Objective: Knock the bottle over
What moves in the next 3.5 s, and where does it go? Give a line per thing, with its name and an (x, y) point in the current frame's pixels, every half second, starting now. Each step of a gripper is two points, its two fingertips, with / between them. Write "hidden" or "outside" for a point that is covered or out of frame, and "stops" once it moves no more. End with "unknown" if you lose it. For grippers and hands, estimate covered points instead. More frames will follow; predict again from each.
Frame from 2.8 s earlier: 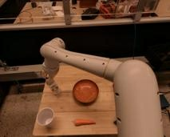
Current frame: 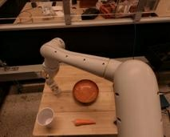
clear plastic bottle with white cap: (52, 84) (52, 84) (52, 84) (52, 86) (52, 89) (52, 91) (53, 94) (53, 95)
robot's right gripper: (53, 84)/(45, 80) (57, 86)/(41, 77) (59, 85)/(43, 78) (60, 85)/(44, 78) (61, 85)/(46, 75) (59, 84)/(49, 77) stops

